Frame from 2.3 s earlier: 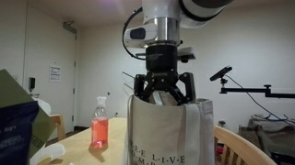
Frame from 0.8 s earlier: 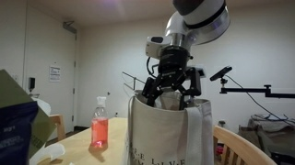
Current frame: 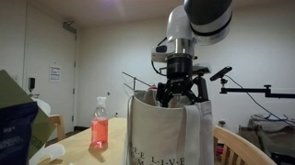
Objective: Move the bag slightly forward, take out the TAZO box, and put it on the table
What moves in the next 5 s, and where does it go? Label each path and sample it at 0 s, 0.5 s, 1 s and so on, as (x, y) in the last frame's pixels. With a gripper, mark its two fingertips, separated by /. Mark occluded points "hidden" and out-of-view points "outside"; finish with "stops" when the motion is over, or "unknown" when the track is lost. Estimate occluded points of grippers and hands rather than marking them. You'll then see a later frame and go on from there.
gripper: (166, 116)/(193, 119) (166, 121)/(193, 125) (166, 132)/(193, 136) (163, 134)/(186, 139) (157, 124)/(179, 130) (148, 124)/(170, 130) (145, 141)/(169, 148) (146, 141)/(169, 149) (146, 141)/(169, 148) (143, 138)/(164, 145) (138, 133)/(155, 139)

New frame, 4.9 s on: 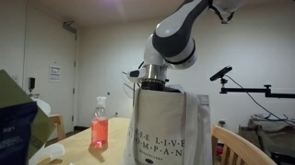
beige canvas tote bag: (170, 130) (170, 129) (169, 128) (169, 128) (172, 128) (174, 128) (173, 128) (165, 129) (164, 129) (163, 130) (161, 131)
gripper: (139, 133)/(156, 140) (136, 130)/(151, 136) (134, 125)/(147, 133) (135, 123)/(148, 130) (139, 118)/(149, 125) (145, 119)/(154, 126) (155, 118)/(163, 126) (159, 125)/(170, 132) (162, 133)/(176, 140) (162, 134)/(177, 139) (159, 134)/(177, 140)

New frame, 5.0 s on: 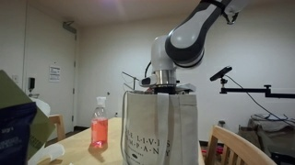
gripper: (159, 134)/(177, 140) (158, 129)/(177, 135) (157, 123)/(176, 129) (153, 120)/(172, 126) (152, 120)/(172, 125) (150, 116)/(167, 123) (151, 117)/(167, 123) (153, 122)/(170, 129) (155, 125)/(173, 131) (154, 127)/(173, 134) (153, 129)/(174, 136)

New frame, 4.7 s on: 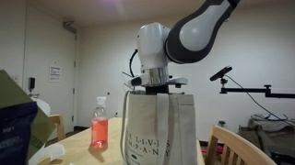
gripper: (154, 129)/(173, 136) (153, 129)/(174, 136) (154, 129)/(175, 136) (153, 128)/(175, 135) (150, 116)/(172, 123) (154, 111)/(176, 119) (155, 110)/(176, 118) (153, 108)/(172, 117) (152, 106)/(170, 116) (152, 107)/(171, 117) (154, 109)/(172, 119)

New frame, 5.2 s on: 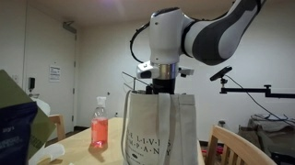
gripper: (154, 109)/(172, 118) (154, 109)/(173, 118) (154, 109)/(173, 119) (155, 110)/(175, 121) (157, 108)/(177, 119) (160, 108)/(181, 119) (164, 110)/(184, 121) (168, 113)/(188, 123) (171, 117)/(191, 127) (172, 125)/(192, 135) (170, 131)/(191, 142)

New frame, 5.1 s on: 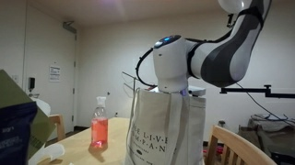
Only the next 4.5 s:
beige canvas tote bag: (166, 130) (163, 131) (161, 132) (160, 132) (159, 132) (159, 132) (159, 132) (159, 132) (156, 131) (153, 131)
gripper: (169, 132)/(190, 143) (165, 131)/(186, 142) (161, 128)/(182, 138) (159, 126)/(180, 137) (157, 129)/(178, 139) (157, 130)/(177, 141) (156, 131)/(177, 141) (156, 133)/(173, 141) (157, 131)/(163, 135) (158, 131)/(162, 133)

